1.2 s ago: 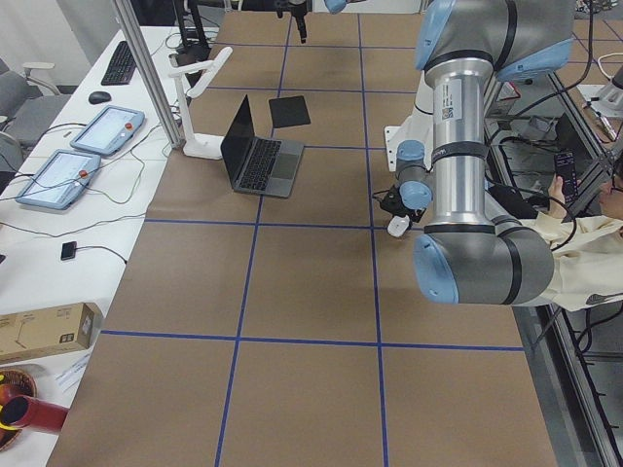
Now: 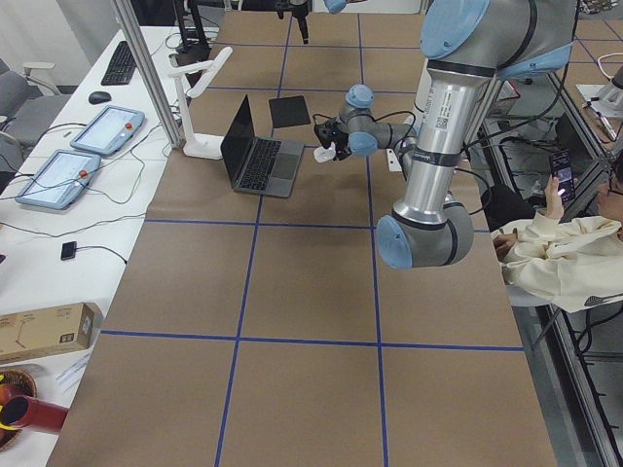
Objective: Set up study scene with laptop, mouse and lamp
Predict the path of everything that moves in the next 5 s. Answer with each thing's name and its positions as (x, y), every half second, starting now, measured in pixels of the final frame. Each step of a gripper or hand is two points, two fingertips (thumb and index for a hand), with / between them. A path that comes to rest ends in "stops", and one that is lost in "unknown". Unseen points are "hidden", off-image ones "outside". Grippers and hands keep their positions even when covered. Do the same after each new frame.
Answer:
white computer mouse: (324, 154) (311, 132) (298, 111) (294, 102) (295, 114) (294, 118) (294, 119) (293, 120) hidden hidden (293, 120)
person's hand with phone: (562, 191)/(556, 176) (559, 190)/(552, 176) (555, 189)/(549, 176) (557, 186)/(549, 176) (557, 186)/(550, 176) (557, 186)/(550, 176) (557, 185)/(550, 176) (558, 185)/(550, 176) (558, 185)/(549, 177) (555, 184)/(544, 178) (553, 183)/(537, 179)
robot's left gripper: (335, 160)/(327, 148) (313, 135)/(308, 123) (302, 119)/(298, 106) (299, 113)/(296, 101) (301, 117)/(298, 105) (307, 108)/(303, 90) (323, 118)/(320, 98) (311, 131)/(308, 112) (283, 161)/(283, 144) (263, 197)/(267, 178) (241, 249)/(250, 226)
robot's right gripper: (306, 44)/(303, 32) (309, 44)/(306, 33) (309, 45)/(307, 33) (309, 45)/(306, 33) (309, 46)/(306, 34) (306, 44)/(304, 32) (301, 40)/(299, 28) (297, 35)/(296, 23) (296, 29)/(296, 18) (293, 20)/(293, 10) (293, 10)/(293, 1)

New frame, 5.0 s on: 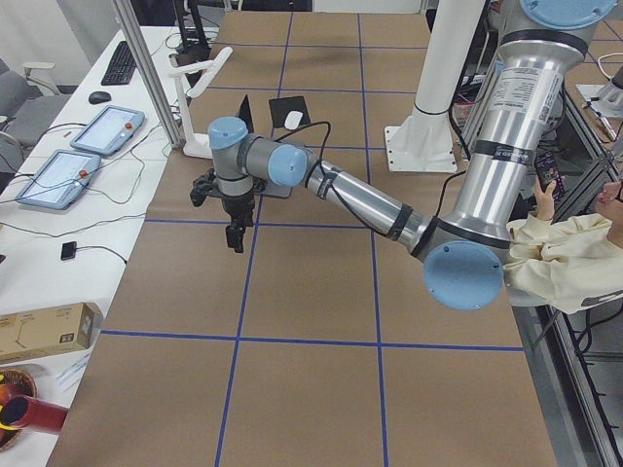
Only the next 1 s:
robot's left gripper: (241, 250)/(250, 226) (228, 324)/(240, 291) (232, 378)/(245, 339)

